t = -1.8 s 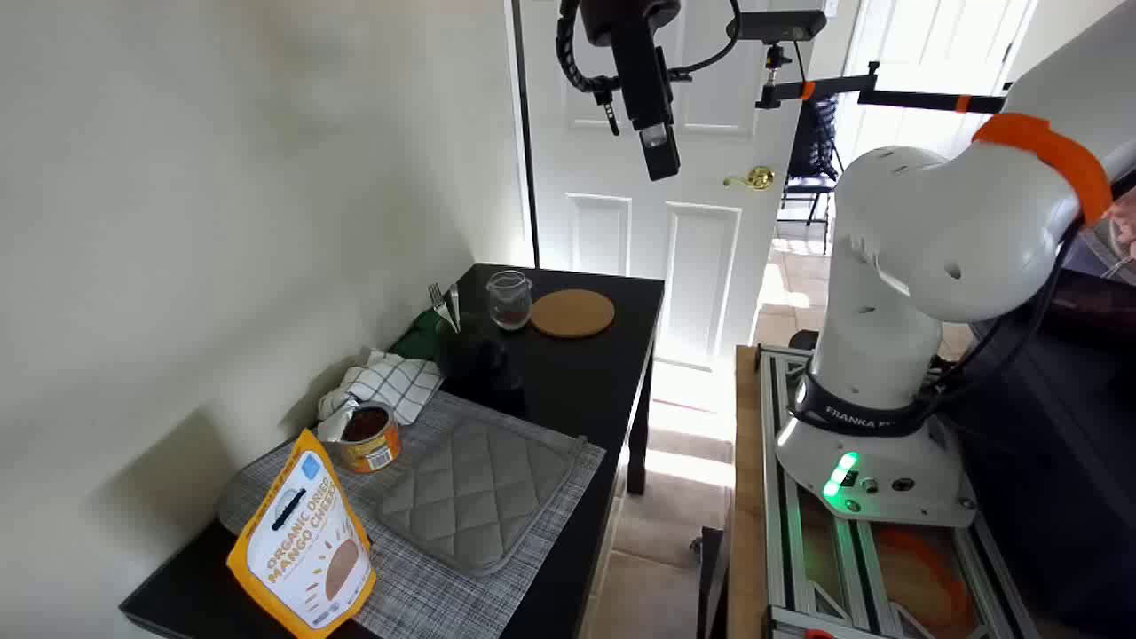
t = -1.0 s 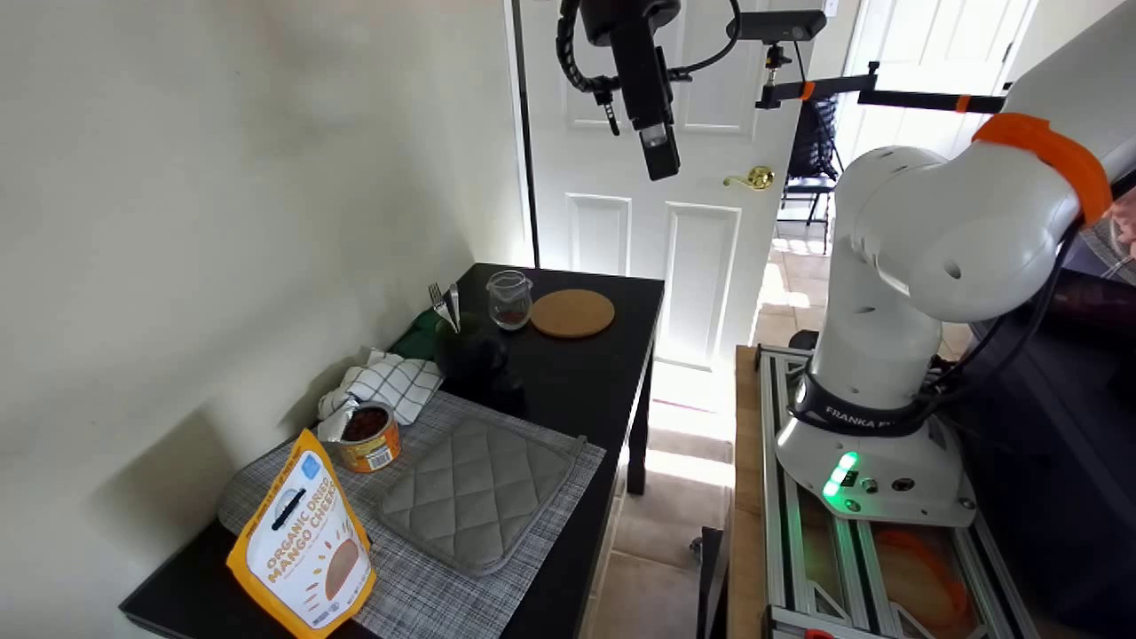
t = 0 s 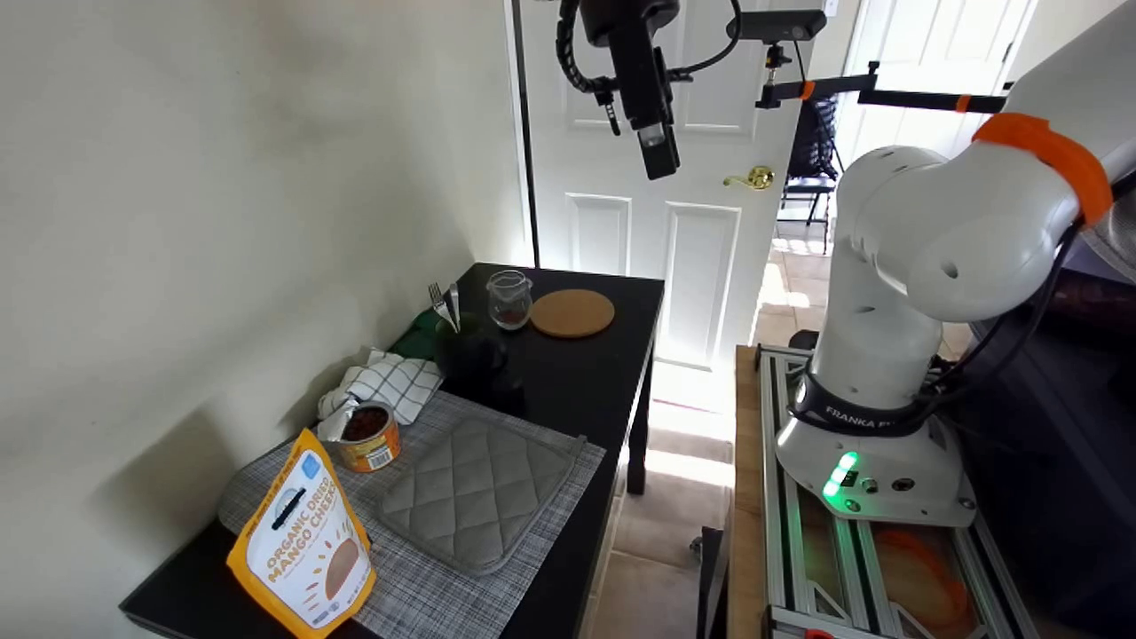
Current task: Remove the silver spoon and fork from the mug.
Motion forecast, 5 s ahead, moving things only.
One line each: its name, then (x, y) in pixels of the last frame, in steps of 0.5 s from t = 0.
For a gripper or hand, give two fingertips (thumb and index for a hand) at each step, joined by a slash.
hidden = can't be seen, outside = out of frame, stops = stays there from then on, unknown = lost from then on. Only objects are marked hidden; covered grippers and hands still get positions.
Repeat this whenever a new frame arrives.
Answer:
operator's hand: outside outside outside outside (1120, 165)/(1132, 181) outside outside outside (1089, 92)/(1069, 117) (1086, 103)/(1069, 125) outside
gripper: (668, 171)/(663, 179) (652, 175)/(637, 184) (647, 177)/(630, 187) (629, 175)/(608, 186) (550, 155)/(543, 174) (486, 166)/(492, 186) (476, 160)/(483, 181) (410, 212)/(428, 239) (431, 260)/(452, 280) (443, 264)/(464, 286) (432, 265)/(450, 286)

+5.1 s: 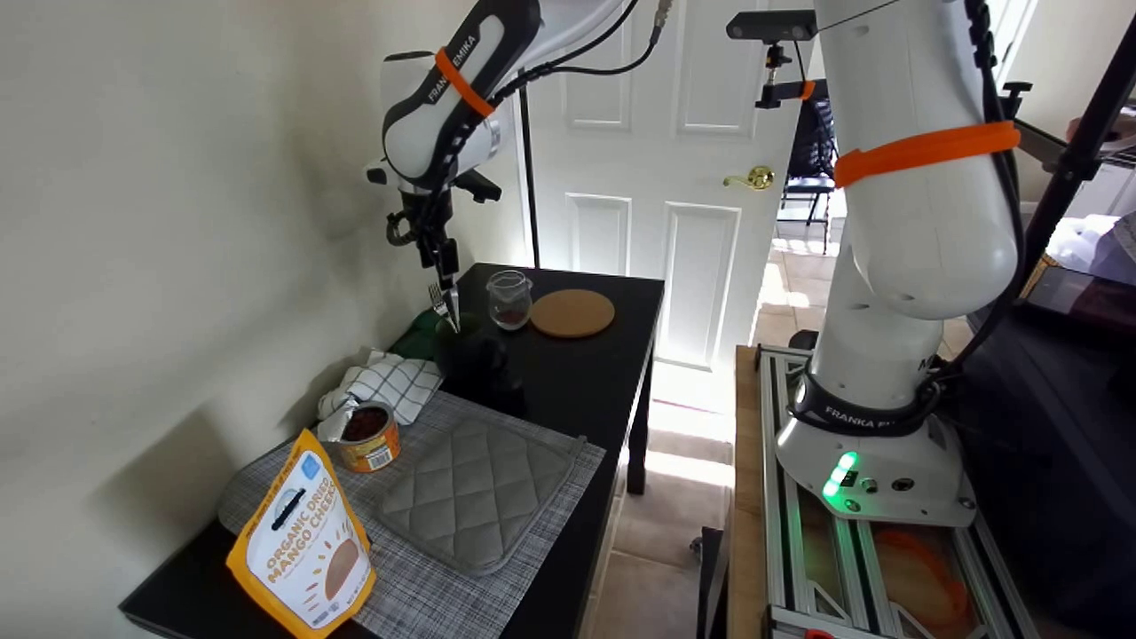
gripper: (429, 267)/(447, 287) (412, 275)/(429, 295) (413, 282)/(429, 300) (422, 290)/(436, 303) (430, 289)/(443, 300) (436, 292)/(443, 299) (438, 291)/(439, 291) (425, 273)/(428, 276) (417, 275)/(439, 285) (417, 287)/(448, 298) (422, 301)/(439, 307)

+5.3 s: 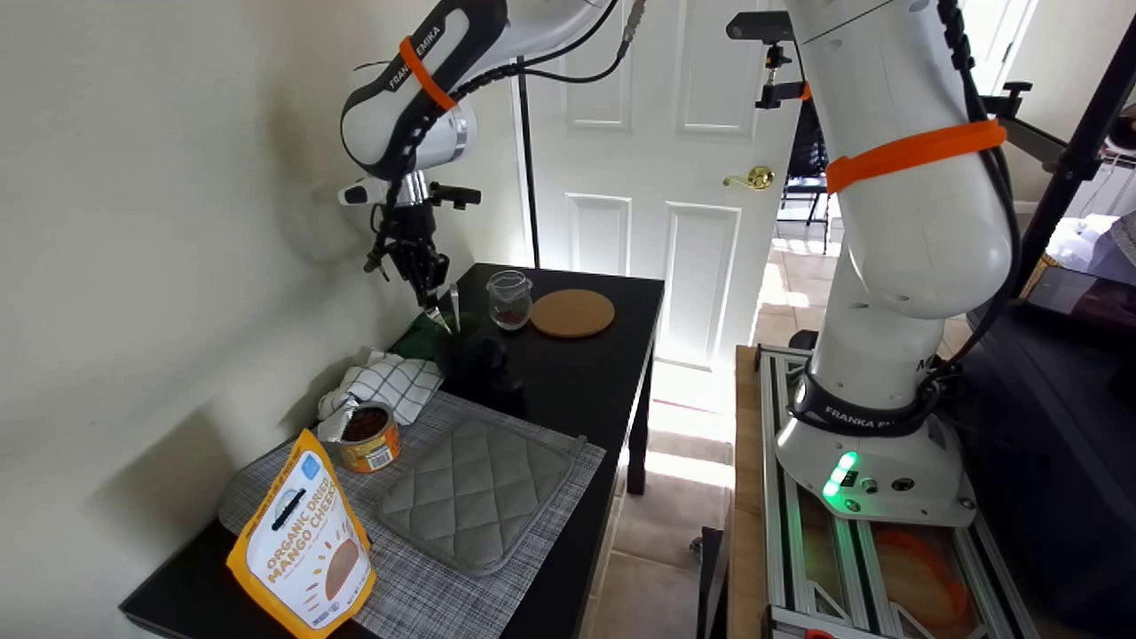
silver fork: (447, 328) (447, 322) (450, 272) (452, 250) (512, 282) (587, 325) (603, 345) (604, 359) (605, 373) (588, 361) (579, 359)
gripper: (426, 304)/(434, 307) (427, 298)/(429, 298) (425, 238)/(426, 239) (420, 204)/(421, 205) (481, 251)/(483, 251) (559, 295)/(560, 295) (596, 330)/(597, 330) (604, 340)/(604, 340) (599, 331)/(599, 331) (599, 324)/(598, 324) (590, 314)/(588, 314)

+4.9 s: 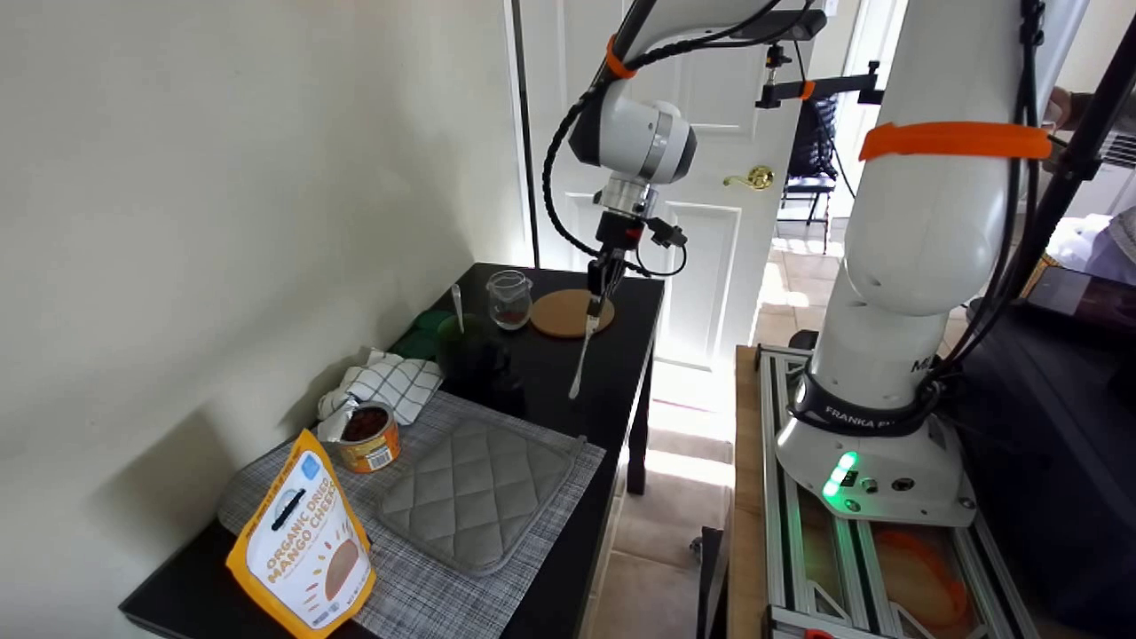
silver fork: (584, 351) (564, 378) stops
operator's hand: (1060, 94)/(1051, 121) (1061, 49)/(1056, 72) (1095, 18)/(1090, 41) outside outside outside (1064, 75)/(1071, 99) (1065, 89)/(1072, 111) (1065, 97)/(1074, 117) (1069, 91)/(1077, 112) outside
gripper: (594, 317)/(594, 317) (593, 305)/(583, 309) (609, 266)/(592, 284) (569, 201)/(550, 221) (516, 214)/(505, 226) (512, 217)/(502, 229) (474, 253)/(472, 262) (461, 274)/(458, 283) (454, 291)/(452, 294) (457, 298)/(456, 300) (465, 293)/(464, 293)

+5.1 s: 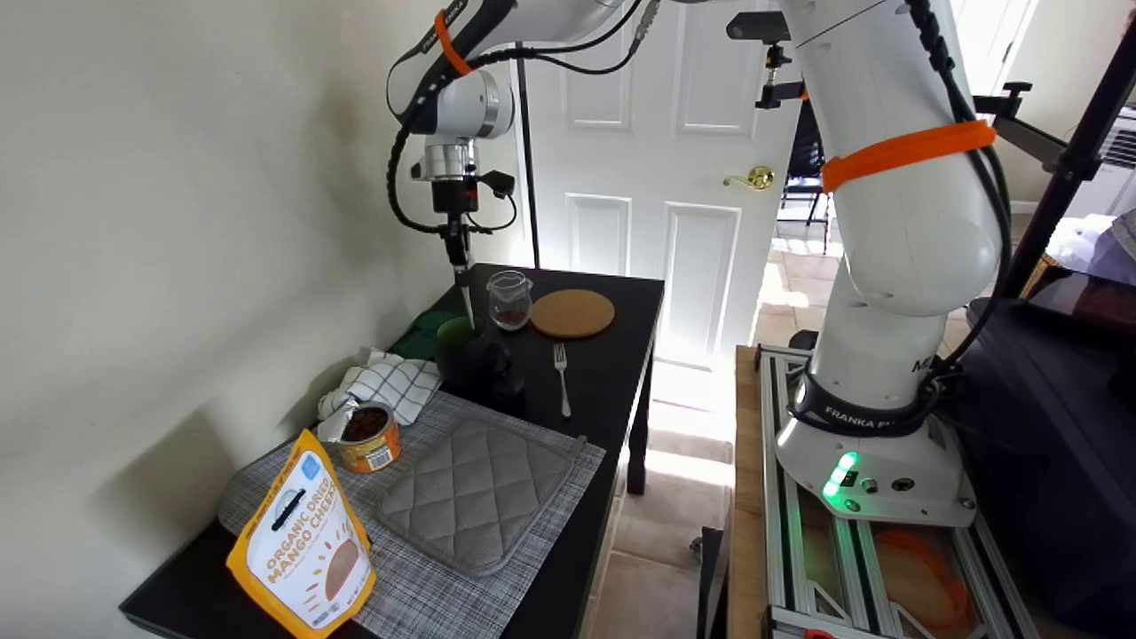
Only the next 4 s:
silver spoon: (472, 321) (470, 281) (484, 282) (511, 313) (542, 351) (571, 372) (590, 374) (587, 364) (576, 374)
operator's hand: outside outside outside (1081, 31)/(1094, 50) (1069, 52)/(1085, 71) (1058, 55)/(1072, 77) (1050, 57)/(1057, 81) (1034, 70)/(1040, 97) (1031, 78)/(1038, 103)
gripper: (465, 286)/(464, 287) (464, 237)/(464, 238) (478, 227)/(479, 227) (518, 271)/(519, 271) (545, 307)/(546, 306) (572, 333)/(572, 332) (594, 334)/(593, 332) (594, 326)/(592, 325) (583, 326)/(579, 324)

